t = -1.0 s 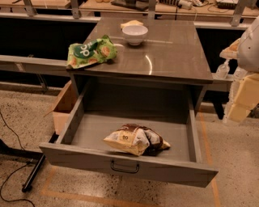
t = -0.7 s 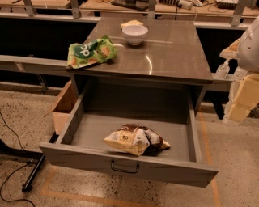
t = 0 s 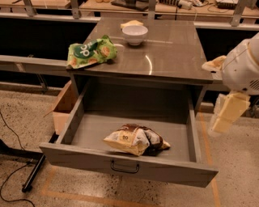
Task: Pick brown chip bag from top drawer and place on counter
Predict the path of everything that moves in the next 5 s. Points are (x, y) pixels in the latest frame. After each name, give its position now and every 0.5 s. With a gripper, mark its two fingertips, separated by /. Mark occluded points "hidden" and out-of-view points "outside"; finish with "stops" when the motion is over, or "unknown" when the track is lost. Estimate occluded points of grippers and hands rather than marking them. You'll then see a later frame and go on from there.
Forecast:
robot gripper: (202, 67)/(211, 134) (176, 72)/(189, 137) (162, 74)/(176, 136) (158, 79)/(176, 134) (155, 88)/(176, 136) (148, 96)/(170, 143) (140, 104)/(163, 149) (134, 111)/(154, 150) (130, 122)/(142, 147) (135, 124)/(139, 139) (141, 123)/(142, 131)

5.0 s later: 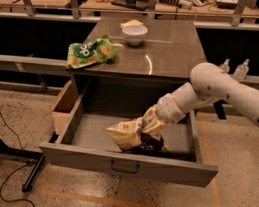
brown chip bag: (137, 136) (145, 119) (154, 102) (162, 81) (167, 51) (167, 39) (164, 36) (160, 37) (157, 40) (157, 46) (156, 48)
robot gripper: (141, 123)/(142, 131) (151, 106)/(151, 114) (160, 88)/(160, 97) (168, 66)/(168, 75) (173, 34)/(173, 44) (172, 23)/(172, 33) (168, 21)/(168, 30) (162, 23)/(163, 31) (158, 26)/(159, 34) (158, 25)/(160, 43) (163, 16)/(169, 57)

